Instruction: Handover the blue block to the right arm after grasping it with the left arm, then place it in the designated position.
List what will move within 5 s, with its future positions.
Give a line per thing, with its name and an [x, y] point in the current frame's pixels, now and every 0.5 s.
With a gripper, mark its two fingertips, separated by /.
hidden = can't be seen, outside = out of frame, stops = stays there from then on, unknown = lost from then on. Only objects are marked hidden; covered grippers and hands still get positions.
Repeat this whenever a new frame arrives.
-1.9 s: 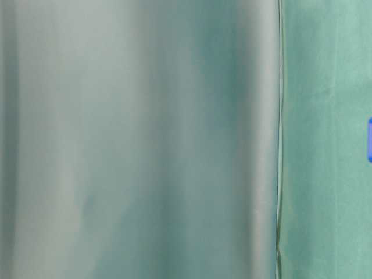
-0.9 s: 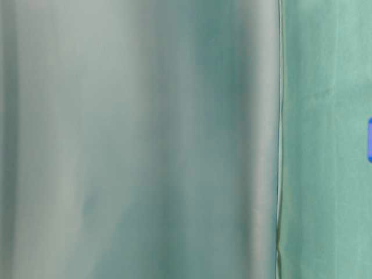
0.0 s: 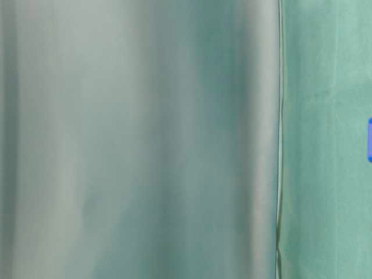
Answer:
left gripper: outside outside [71, 158]/[89, 156] [102, 149]/[116, 150] [123, 148]/[133, 147] [135, 152]/[141, 147] [135, 152]/[141, 147] [135, 152]/[141, 147] [136, 152]/[141, 147] [196, 153]/[194, 149] [313, 147]/[287, 144]

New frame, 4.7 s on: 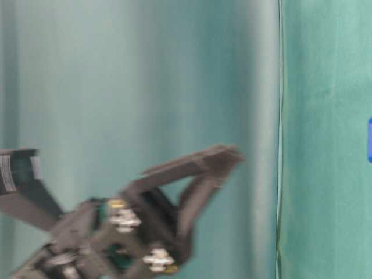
blue block: [370, 140] [370, 140] [370, 140] [370, 140] [335, 141] [249, 143] [163, 145] [101, 148] [86, 150] [85, 151] [81, 155]
left gripper: [239, 155]/[233, 150] [367, 141]/[328, 139] [371, 145]/[363, 139] [371, 146]/[371, 141] [339, 146]/[339, 143] [259, 144]/[259, 144] [178, 142]/[180, 144] [119, 141]/[124, 146] [101, 142]/[111, 148] [100, 144]/[110, 149] [96, 146]/[107, 151]

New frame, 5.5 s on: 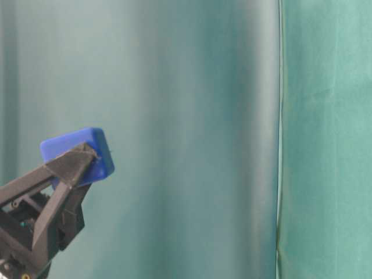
blue block: [77, 158] [71, 166] [64, 173] [65, 173] [66, 174] [67, 174] [67, 174] [68, 174] [69, 175] [68, 175] [63, 175]
left gripper: [91, 149]/[103, 153] [82, 156]/[96, 157] [72, 162]/[90, 161] [73, 162]/[91, 161] [74, 162]/[92, 161] [74, 162]/[92, 162] [74, 162]/[92, 162] [75, 162]/[93, 162] [76, 163]/[94, 163] [76, 163]/[94, 164] [74, 165]/[92, 168]
right gripper: outside outside outside outside outside outside outside outside [26, 103]/[94, 84] [26, 160]/[95, 143] [25, 192]/[98, 176]

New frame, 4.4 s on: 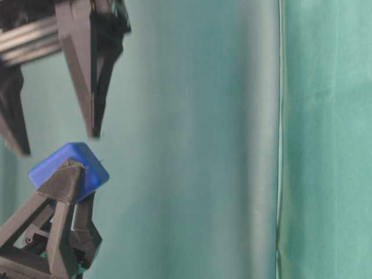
blue block: [69, 175] [64, 175] [62, 175] [60, 175] [59, 163] [49, 90] [55, 86] [52, 84] [53, 83] [56, 82] [60, 81]
left gripper: [77, 163]/[95, 163] [74, 165]/[93, 167] [73, 166]/[92, 169] [77, 169]/[95, 169] [84, 173]/[101, 168] [52, 231]/[76, 214] [58, 232]/[80, 215] stops
right gripper: [26, 154]/[95, 137] [25, 186]/[98, 170] [28, 197]/[97, 185] [30, 197]/[94, 185] [30, 186]/[93, 174] [21, 115]/[81, 99] [28, 109]/[85, 94] [45, 97]/[55, 95] [54, 91]/[43, 96] [57, 91]/[47, 96] [60, 90]/[50, 95]

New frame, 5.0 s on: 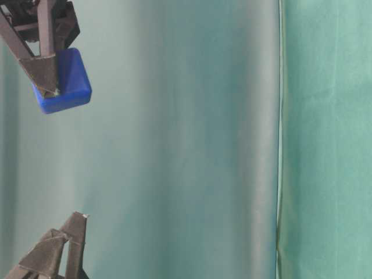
blue block: [60, 81] [65, 81] [108, 69] [147, 47] [159, 51] [223, 78] [318, 133] [358, 161] [361, 167] hidden hidden
left gripper: [60, 232]/[81, 214] [60, 232]/[81, 214] [60, 232]/[81, 214] [60, 229]/[82, 212] [67, 222]/[88, 206] stops
right gripper: [60, 90]/[51, 95] [65, 89]/[56, 95] [109, 80]/[109, 85] [141, 62]/[152, 64] [153, 66]/[165, 68] [221, 94]/[236, 96] [319, 146]/[334, 149] [366, 174]/[371, 178] [371, 182]/[371, 186] [371, 183]/[371, 189] [371, 183]/[371, 191]

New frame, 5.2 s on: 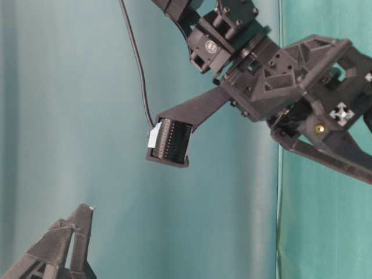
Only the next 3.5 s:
right gripper: [371, 183]/[371, 192] [330, 165]/[344, 168] [207, 121]/[216, 120] [125, 87]/[130, 79] [96, 65]/[97, 51] [90, 53]/[89, 34] stops

